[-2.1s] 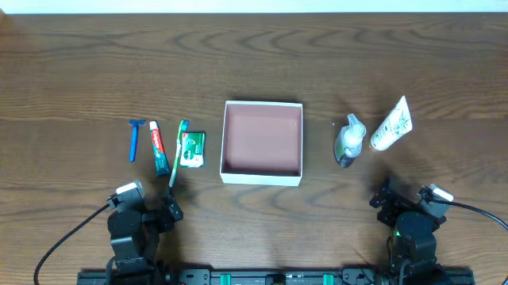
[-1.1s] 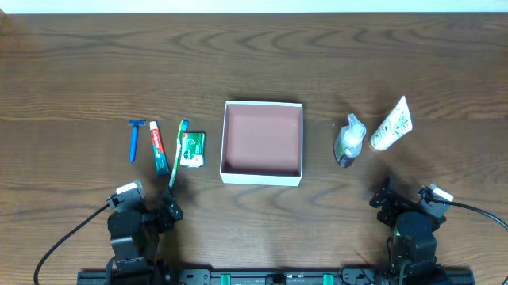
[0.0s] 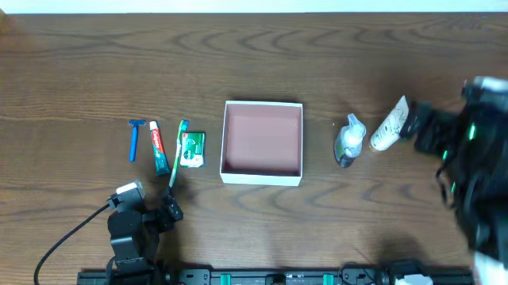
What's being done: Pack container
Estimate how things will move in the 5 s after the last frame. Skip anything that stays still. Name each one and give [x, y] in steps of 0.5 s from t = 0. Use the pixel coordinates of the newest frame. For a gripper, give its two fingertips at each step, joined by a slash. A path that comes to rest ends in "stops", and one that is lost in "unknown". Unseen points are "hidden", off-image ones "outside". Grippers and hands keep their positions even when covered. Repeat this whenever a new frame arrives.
white lotion tube: [392, 127] [392, 127] [390, 108] [387, 77] [340, 66] [273, 110] [284, 117] stops
right gripper: [406, 127]/[415, 106] [400, 107]/[413, 109] [399, 89]/[410, 98] [401, 70]/[407, 76] [356, 66]/[360, 71] [276, 98]/[282, 101] [287, 102]/[293, 107] [314, 88]/[317, 105] [357, 89]/[360, 110] [346, 116]/[360, 126] [343, 125]/[356, 130]

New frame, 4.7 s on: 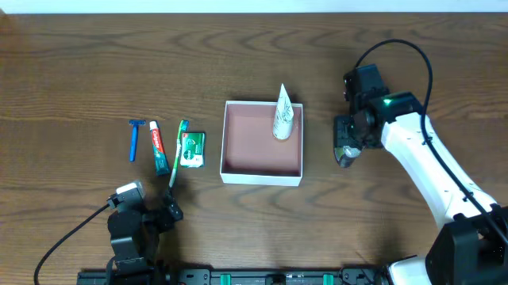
plastic-wrapped pump bottle: [349, 141] [345, 127] [308, 136] [284, 147] [285, 150] [286, 155] stops
left gripper: [166, 190]/[169, 188] [166, 190]/[169, 188] [166, 190]/[169, 188] [166, 190]/[169, 188] [166, 190]/[169, 188] [166, 190]/[169, 188] [166, 190]/[169, 188] [165, 189]/[168, 188] [163, 171]/[166, 170] [142, 135]/[152, 133] [128, 125]/[144, 125]
right gripper: [341, 127]/[360, 133] [343, 117]/[355, 123] [309, 124]/[320, 131] [282, 135]/[294, 138] [277, 140]/[292, 139] [281, 141]/[297, 142] [323, 118]/[329, 138] [416, 103]/[424, 113] [411, 102]/[419, 112] stops

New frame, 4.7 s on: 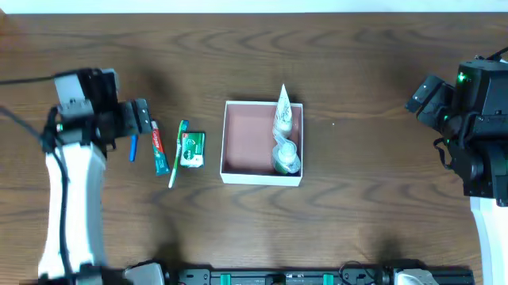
blue razor: [135, 139] [135, 139] [135, 139] [129, 140] [129, 134] [198, 134] [238, 136] [236, 142] [235, 147] stops
left gripper: [129, 115]/[144, 113] [127, 131]/[144, 133] [126, 134]/[142, 136] [127, 135]/[132, 136] [125, 128]/[131, 128] [195, 129]/[200, 129] [235, 131]/[243, 132] [232, 136]/[244, 139] [230, 137]/[245, 141] [218, 127]/[233, 131] [166, 130]/[183, 131]

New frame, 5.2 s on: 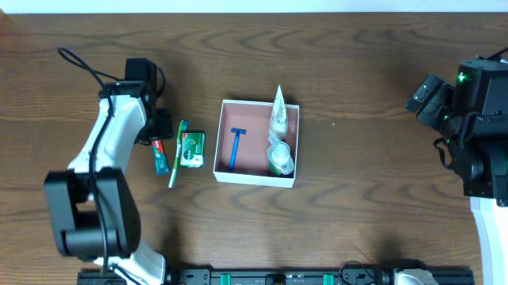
red and teal toothpaste tube: [159, 149] [159, 151] [161, 154] [184, 133] [228, 137] [244, 145] [247, 148] stops
left gripper: [149, 131]/[167, 131] [150, 137]/[166, 138] [156, 141]/[165, 142] [180, 119]/[188, 119] [225, 125]/[234, 126] [239, 133]/[252, 136] [238, 131]/[254, 135] [199, 125]/[214, 128] [168, 132]/[184, 134] [169, 139]/[185, 140] [171, 142]/[188, 144]

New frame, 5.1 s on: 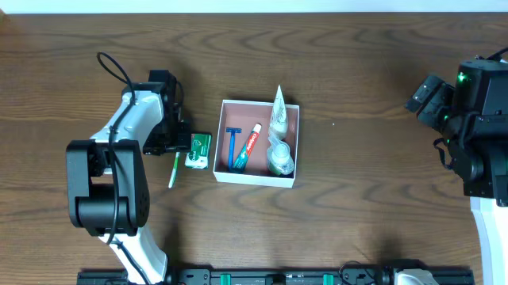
green and white toothbrush: [178, 154] [178, 154] [176, 157] [185, 139] [223, 136] [248, 142] [254, 144] [261, 146] stops
left gripper: [171, 143]/[188, 145] [172, 145]/[186, 147] [173, 149]/[182, 150] [183, 130]/[188, 130] [222, 128]/[227, 129] [247, 135]/[253, 137] [245, 135]/[254, 138] [224, 131]/[239, 134] [179, 127]/[196, 130] [187, 138]/[211, 141] [188, 143]/[211, 146]

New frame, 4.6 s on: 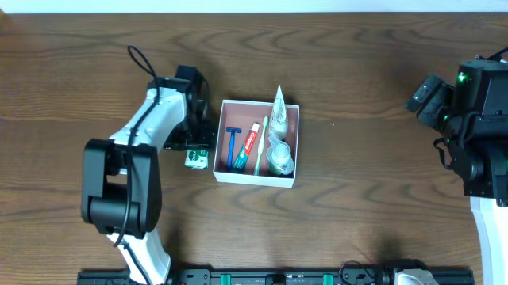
green soap packet: [198, 150] [199, 151] [194, 131] [219, 134] [245, 138] [245, 143] stops
left gripper: [187, 140]/[213, 143] [189, 144]/[211, 147] [183, 124]/[206, 127] [209, 128]/[231, 132] [235, 131]/[256, 137] [234, 132]/[258, 138] [194, 120]/[210, 123] [141, 103]/[146, 101] stops
right gripper: [411, 102]/[419, 112] [411, 102]/[419, 112] [411, 102]/[419, 112] [411, 102]/[419, 112] [411, 102]/[419, 112] [411, 102]/[419, 112] [411, 102]/[419, 112] [411, 102]/[419, 112] [413, 103]/[420, 113] [420, 108]/[427, 117] [397, 162]/[401, 164]

